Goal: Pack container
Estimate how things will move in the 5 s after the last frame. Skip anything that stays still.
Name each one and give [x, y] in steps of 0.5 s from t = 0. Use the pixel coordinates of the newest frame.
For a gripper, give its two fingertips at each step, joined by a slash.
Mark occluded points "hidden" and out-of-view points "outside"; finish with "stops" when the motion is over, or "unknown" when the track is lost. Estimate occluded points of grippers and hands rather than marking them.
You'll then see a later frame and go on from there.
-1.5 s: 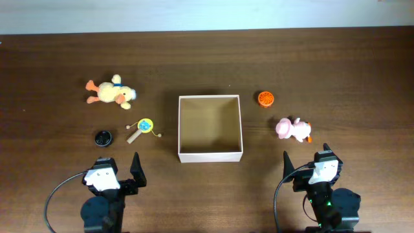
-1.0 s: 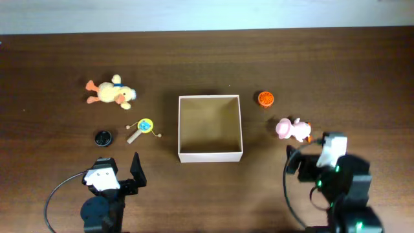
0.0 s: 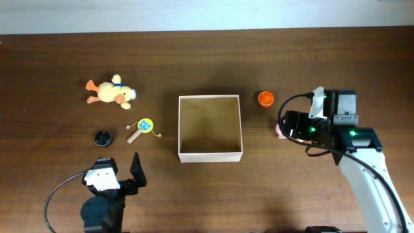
robot's right gripper: [282, 120]/[309, 126] [293, 119]/[319, 137] [306, 108]/[319, 133] [280, 113]/[300, 128] [279, 119]/[304, 119] [267, 97]/[294, 93] [256, 105]/[280, 100] [256, 108]/[277, 103] [256, 106]/[275, 102] [258, 107]/[273, 104] [257, 103]/[272, 100]

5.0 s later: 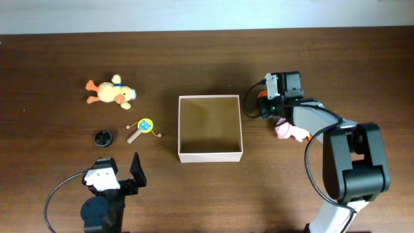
robot's right gripper: [257, 103]/[272, 100] [258, 97]/[274, 93] [258, 98]/[275, 95] [259, 100]/[274, 97] [260, 101]/[273, 98] [261, 82]/[273, 80] [260, 87]/[274, 84] [259, 97]/[274, 94] [259, 100]/[274, 97] [261, 101]/[271, 99] [262, 100]/[271, 98]

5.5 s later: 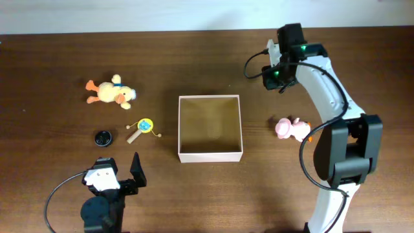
robot's right gripper: [265, 83]/[275, 82] [256, 86]/[265, 83] [222, 99]/[231, 95] [220, 108]/[229, 103] [221, 108]/[230, 103] [220, 108]/[230, 102] [220, 109]/[232, 101] [219, 108]/[231, 100] [217, 124]/[228, 116] [215, 144]/[226, 133] [220, 144]/[226, 138]

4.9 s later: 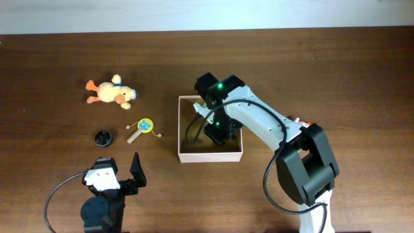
open white cardboard box: [210, 128] [210, 128] [211, 128] [213, 127] [213, 126] [215, 126] [218, 124] stops
robot's right gripper: [218, 145]/[227, 136] [219, 143]/[225, 138] [219, 143]/[224, 138] [219, 132]/[226, 126] [219, 124]/[226, 118] [224, 117]/[232, 110] [224, 116]/[232, 109] [216, 111]/[225, 103] [209, 90]/[220, 81] [272, 59]/[289, 55] [299, 63]/[322, 64]

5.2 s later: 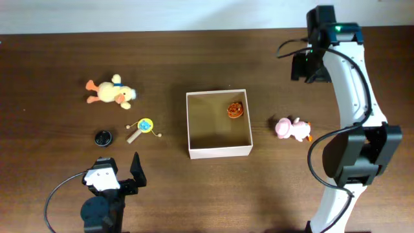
pink plush toy: [293, 129] [292, 131] [290, 132] [289, 131] [290, 124] [279, 111] [264, 95] [246, 97] [231, 119] [223, 132] [213, 145]
robot's right gripper: [297, 79]/[318, 81] [294, 106]/[315, 107] [284, 125]/[306, 126] [288, 132]/[295, 132] [291, 126]/[292, 126] [298, 84]/[298, 84] [290, 66]/[290, 66] [241, 90]/[241, 90] [232, 119]/[232, 119] [221, 133]/[221, 133] [215, 147]/[216, 147]

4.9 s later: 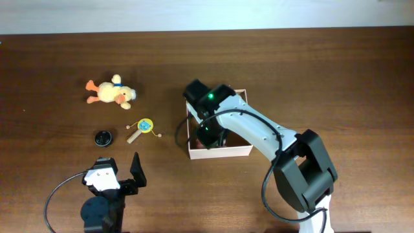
orange round lattice toy: hidden hidden hidden hidden [231, 125] [228, 119] [226, 116] hidden hidden hidden hidden
pink plush toy: [212, 141] [215, 151] [215, 151] [215, 151] [215, 149] [215, 144] stops
open white cardboard box: [219, 124] [217, 135] [217, 135] [217, 135] [216, 134] [215, 130] stops
robot's right gripper: [212, 142]/[212, 142] [217, 154]/[221, 152] [212, 155]/[223, 148] [205, 138]/[220, 129] [196, 125]/[211, 115] [190, 116]/[205, 106] [199, 120]/[214, 110] [209, 126]/[225, 117] [207, 141]/[223, 129] [196, 135]/[211, 122] [184, 124]/[202, 106]

